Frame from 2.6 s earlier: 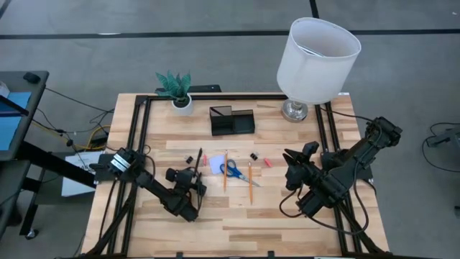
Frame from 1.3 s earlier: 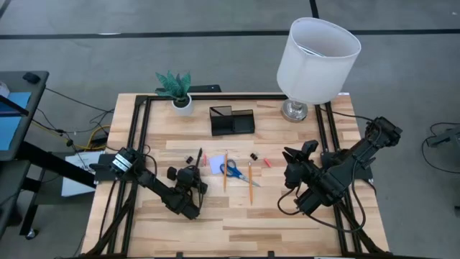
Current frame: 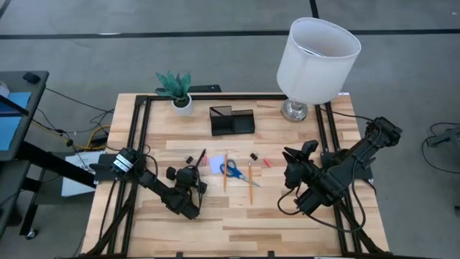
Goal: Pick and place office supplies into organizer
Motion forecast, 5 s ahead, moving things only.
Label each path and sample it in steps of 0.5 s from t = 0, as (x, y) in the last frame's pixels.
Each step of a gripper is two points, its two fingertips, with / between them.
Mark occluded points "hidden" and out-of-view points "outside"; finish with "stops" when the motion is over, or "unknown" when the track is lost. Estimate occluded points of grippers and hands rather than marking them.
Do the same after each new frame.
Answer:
black pen: (198, 164) (195, 161) (194, 157) (196, 148) (196, 132) (201, 120) (212, 114) (212, 109) hidden hidden hidden
robot's left gripper: (194, 167)/(194, 167) (191, 164)/(192, 164) (191, 160)/(192, 161) (193, 153)/(194, 153) (192, 135)/(193, 136) (194, 121)/(195, 122) (208, 115)/(208, 116) (207, 109)/(207, 110) (206, 111)/(206, 112) (208, 110)/(208, 111) (213, 108)/(213, 109)

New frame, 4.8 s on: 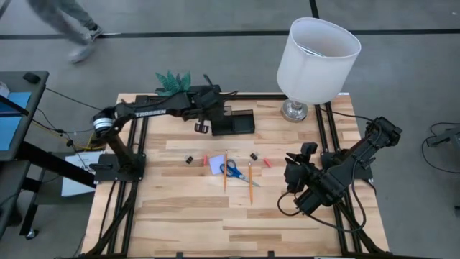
robot's left gripper: (211, 109)/(211, 110) (213, 107)/(213, 108) (214, 108)/(213, 110) (214, 99)/(213, 104) (218, 82)/(221, 88) (206, 90)/(209, 97) (185, 115)/(186, 121) (177, 125)/(177, 132) (172, 126)/(172, 134) stops
robot's right gripper: (286, 157)/(287, 154) (286, 159)/(287, 155) (285, 159)/(287, 155) (283, 161)/(284, 157) (282, 164)/(285, 161) (274, 180)/(278, 176) (264, 194)/(273, 187) (261, 205)/(269, 203) (260, 207)/(263, 204) (263, 205)/(267, 204) (261, 202)/(265, 202)

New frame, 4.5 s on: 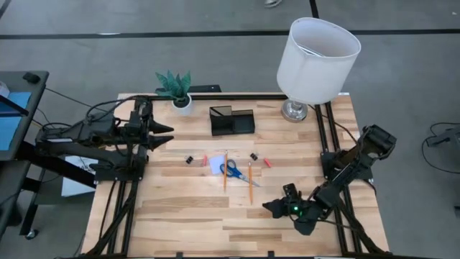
robot's right gripper: (263, 205)/(267, 204) (261, 202)/(265, 202) (257, 198)/(262, 198) (254, 196)/(260, 196) (247, 198)/(252, 199) (246, 199)/(251, 200) (246, 199)/(251, 201) (247, 200)/(253, 201) (255, 193)/(261, 194) (248, 193)/(252, 188) (250, 188)/(250, 182)

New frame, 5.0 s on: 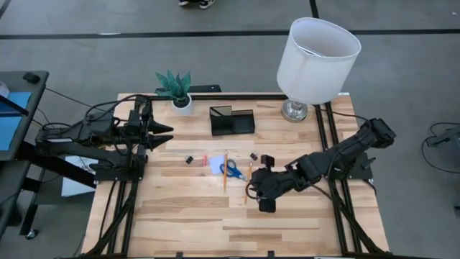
robot's right gripper: (250, 188)/(250, 182) (249, 172)/(247, 167) (255, 172)/(252, 168) (261, 176)/(257, 174) (261, 180)/(257, 178) (258, 184)/(252, 182) (255, 188)/(248, 186) (252, 191)/(246, 188) stops

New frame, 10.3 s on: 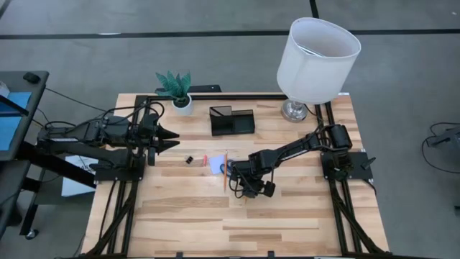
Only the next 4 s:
robot's right gripper: (250, 192)/(246, 190) (249, 192)/(246, 190) (249, 192)/(246, 191) (249, 192)/(246, 191) (248, 191)/(246, 190) (247, 191)/(246, 190) (247, 190)/(245, 189) (245, 188)/(243, 187) (238, 184)/(237, 184)

